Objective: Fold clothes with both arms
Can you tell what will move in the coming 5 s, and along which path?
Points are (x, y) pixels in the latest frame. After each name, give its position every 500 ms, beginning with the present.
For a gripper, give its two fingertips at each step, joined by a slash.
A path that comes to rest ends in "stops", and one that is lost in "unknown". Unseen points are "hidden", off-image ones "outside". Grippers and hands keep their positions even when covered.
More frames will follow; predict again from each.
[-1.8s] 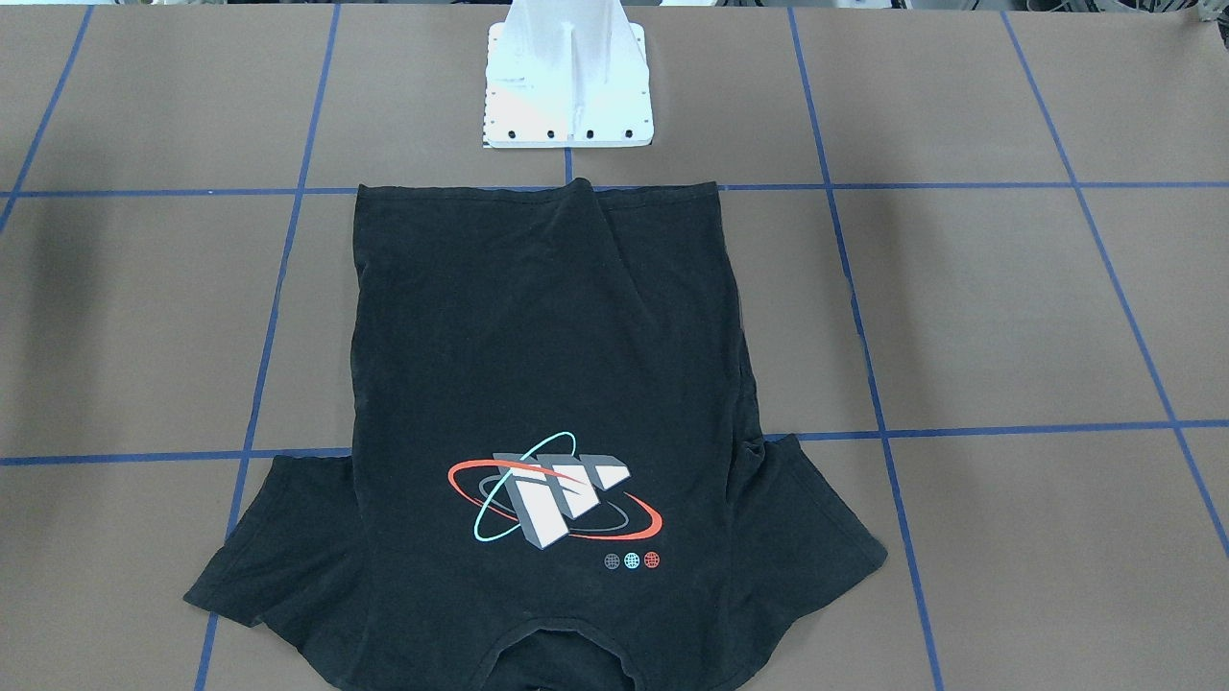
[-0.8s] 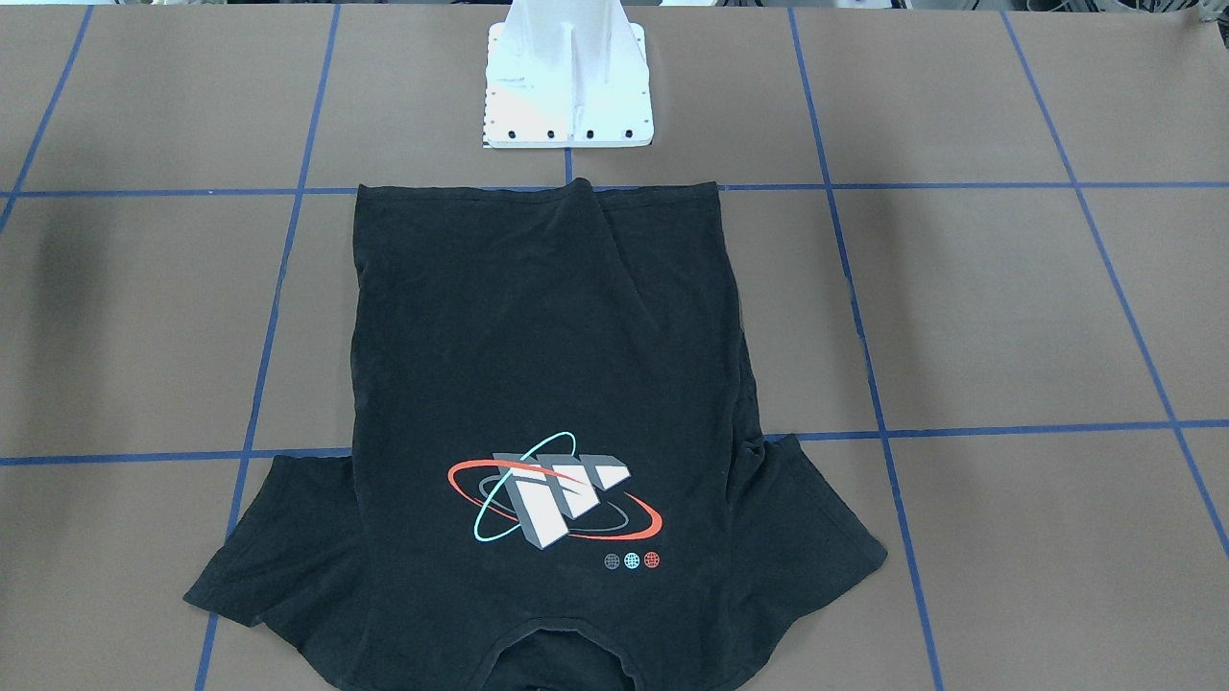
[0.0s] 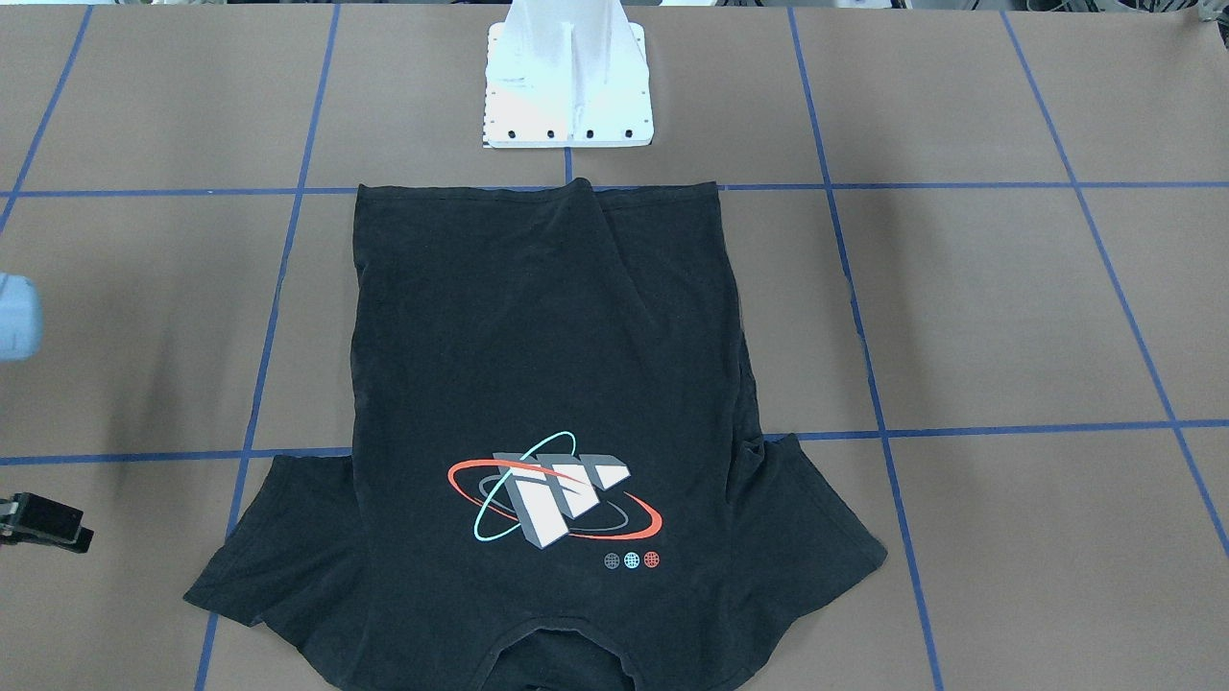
robot's left gripper: outside outside outside outside outside outside outside outside outside/(1188, 289) (1189, 358)/(1113, 328) (1113, 433)/(1037, 406)
robot's right gripper: (83, 539)/(1, 543) (169, 574)/(91, 574) (207, 583)/(139, 588) (219, 592)/(156, 598) (223, 591)/(167, 595) (216, 592)/(184, 595) (188, 597)/(187, 597) (190, 553)/(189, 553) (328, 534)/(327, 534) (430, 542)/(429, 542) (457, 544)/(455, 544)

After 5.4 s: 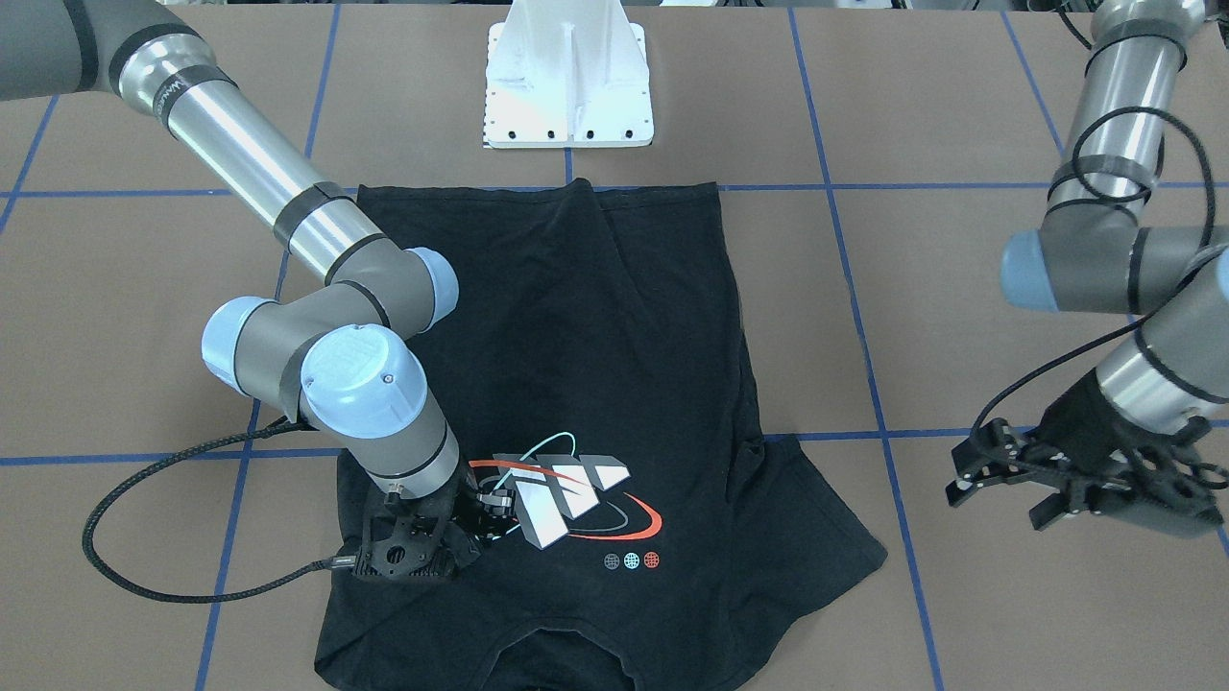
robot's left gripper: (1031, 521)/(953, 498) (969, 556)/(894, 535) (933, 565)/(865, 548) (896, 555)/(843, 541) (903, 553)/(856, 542) (904, 552)/(861, 544) (901, 554)/(859, 546) (895, 558)/(854, 550) (891, 557)/(857, 551) (872, 553)/(871, 553) (847, 545)/(846, 545)
robot's right gripper: (486, 540)/(453, 540) (525, 504)/(448, 506) (427, 428)/(355, 434) (397, 405)/(326, 411) (396, 403)/(325, 409) (396, 403)/(325, 410) (395, 405)/(324, 411) (390, 408)/(319, 413) stops

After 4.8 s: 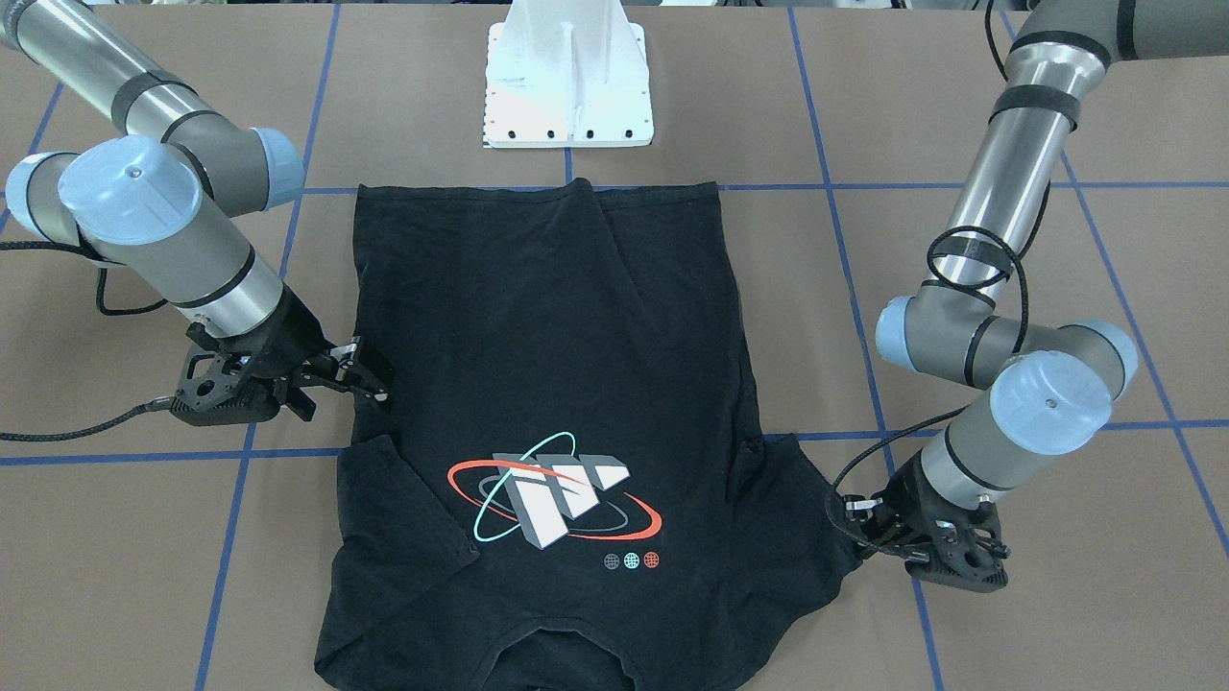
robot's left gripper: (858, 550)/(857, 550) (826, 535)/(825, 535) (747, 533)/(746, 533) (699, 556)/(698, 556) (679, 570)/(678, 570) (679, 567)/(648, 570) (681, 487)/(606, 484) (761, 377)/(696, 361) (776, 356)/(713, 338) stops
robot's right gripper: (386, 410)/(315, 415) (380, 413)/(309, 418) (373, 418)/(301, 421) (368, 418)/(297, 421) (368, 417)/(296, 421) (367, 418)/(296, 421) (358, 413)/(288, 413) (319, 371)/(265, 352) (372, 287)/(330, 261) (399, 226)/(361, 199) (379, 221)/(345, 194)

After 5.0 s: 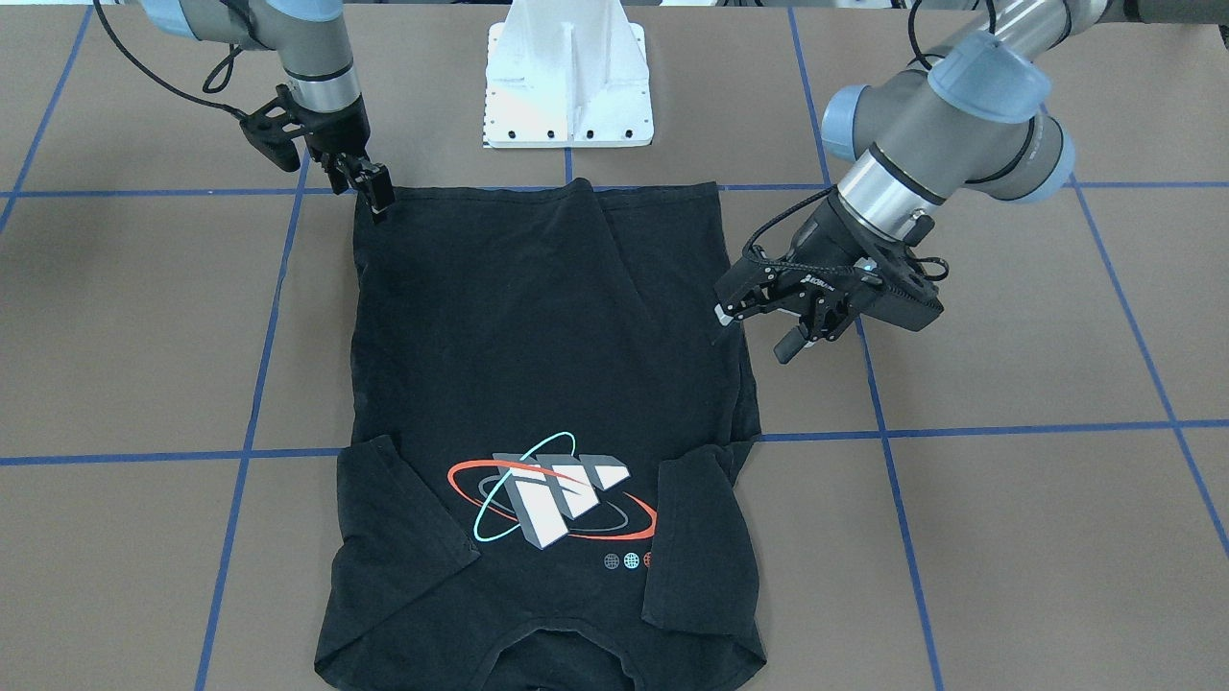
robot's left gripper: (775, 359)/(712, 342) (775, 360)/(712, 343) (776, 361)/(713, 344) (778, 362)/(715, 346) (780, 365)/(718, 349) (783, 369)/(721, 355) (770, 367)/(709, 354) (710, 292)/(655, 288) (718, 200)/(666, 206) (714, 170)/(668, 181) (703, 161)/(662, 172)
robot's right gripper: (379, 222)/(345, 195) (382, 213)/(349, 187) (380, 203)/(348, 179) (383, 197)/(356, 175) (378, 198)/(353, 177) (368, 190)/(367, 189) (364, 182)/(364, 182) (348, 171)/(348, 171) (338, 160)/(337, 160) stops

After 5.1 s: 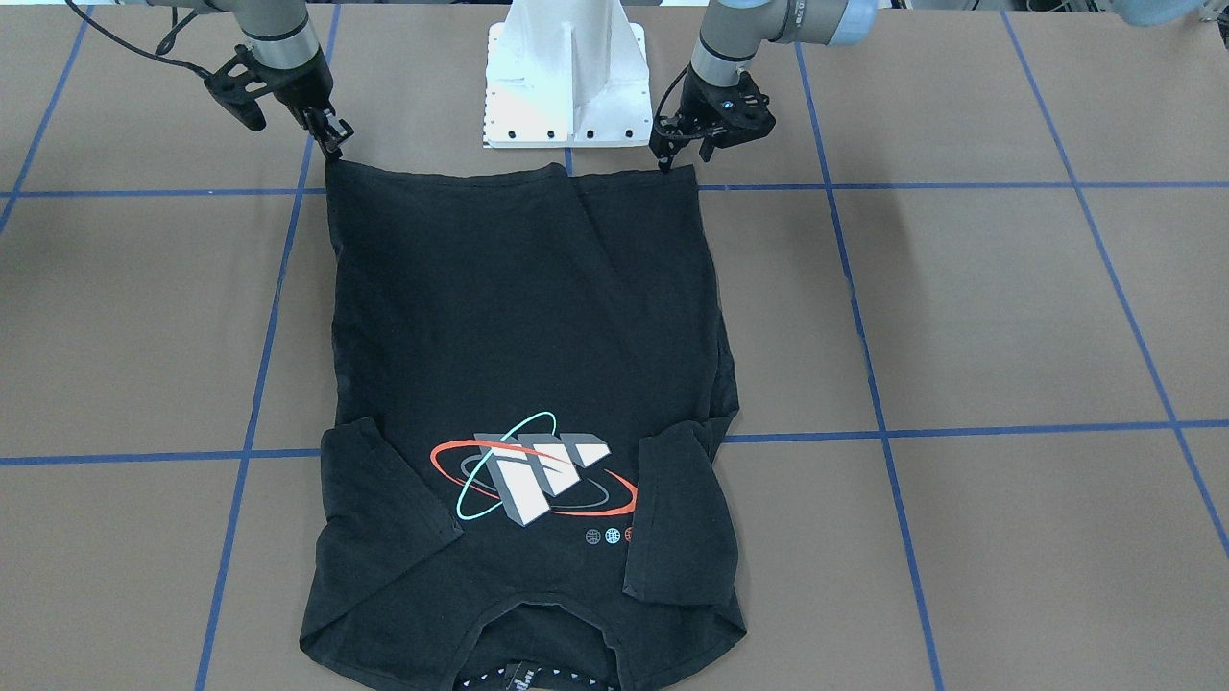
black T-shirt: (524, 434) (524, 434) (524, 434) (524, 434) (524, 434) (526, 425) (528, 413) (525, 393) (525, 394) (531, 433) (537, 473)
robot's left gripper: (701, 161)/(661, 172) (697, 164)/(662, 174) (698, 168)/(666, 177) (696, 169)/(667, 177) (681, 172)/(680, 172) (696, 151)/(695, 151) (705, 116)/(704, 116) (693, 82)/(692, 82) (698, 174)/(697, 174) (757, 312)/(756, 312) (792, 421)/(791, 421)
robot's right gripper: (335, 159)/(335, 159) (335, 159)/(335, 159) (333, 160)/(333, 160) (333, 160)/(333, 160) (333, 160)/(333, 160) (333, 158)/(332, 158) (327, 147)/(327, 147) (320, 113)/(320, 113) (318, 157)/(318, 157) (289, 296)/(288, 295) (268, 443)/(268, 443)

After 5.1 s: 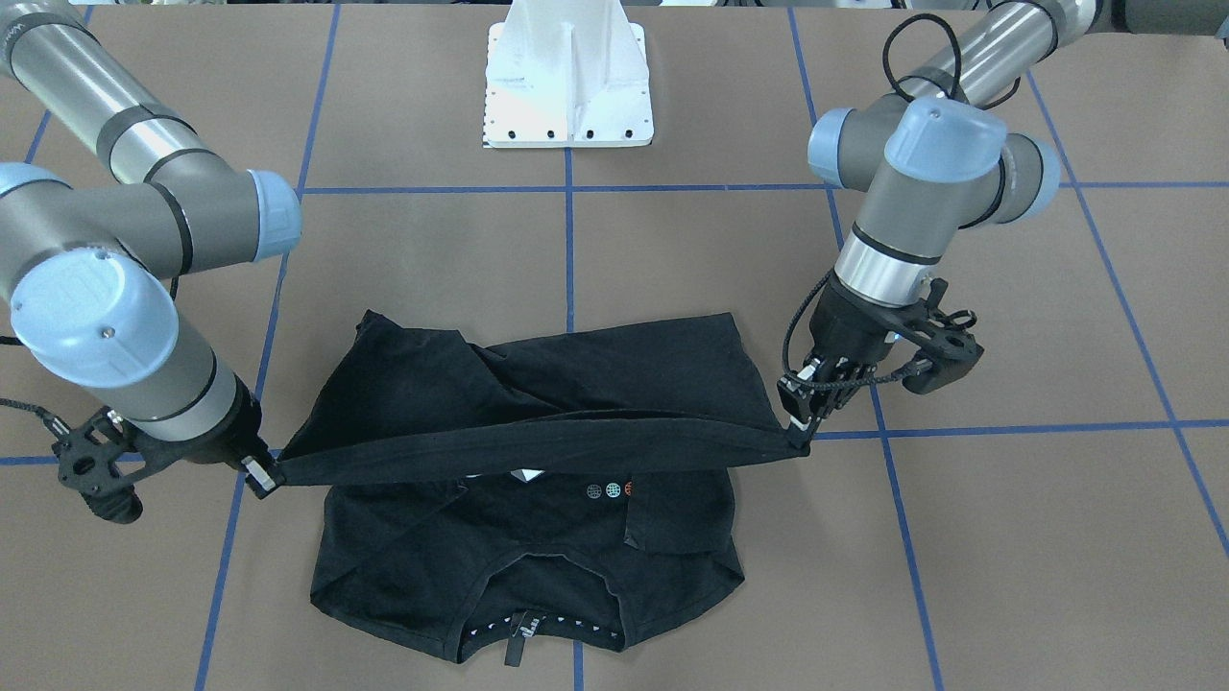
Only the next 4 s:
black T-shirt: (538, 480) (539, 484) (539, 488) (539, 489) (538, 489) (538, 489) (538, 489) (520, 439) (497, 374)
robot's left gripper: (796, 441)/(795, 442) (817, 533)/(806, 539) (827, 539)/(790, 559) (812, 527)/(774, 544) (815, 521)/(777, 537) (816, 519)/(778, 536) (820, 517)/(782, 534) (818, 515)/(780, 531) (801, 503)/(762, 518)
robot's right gripper: (268, 466)/(268, 466) (283, 545)/(281, 544) (324, 578)/(295, 544) (345, 459)/(309, 408) (367, 377)/(340, 336) (388, 356)/(361, 323) (387, 347)/(372, 329) (363, 306)/(362, 305) (405, 171)/(405, 171)

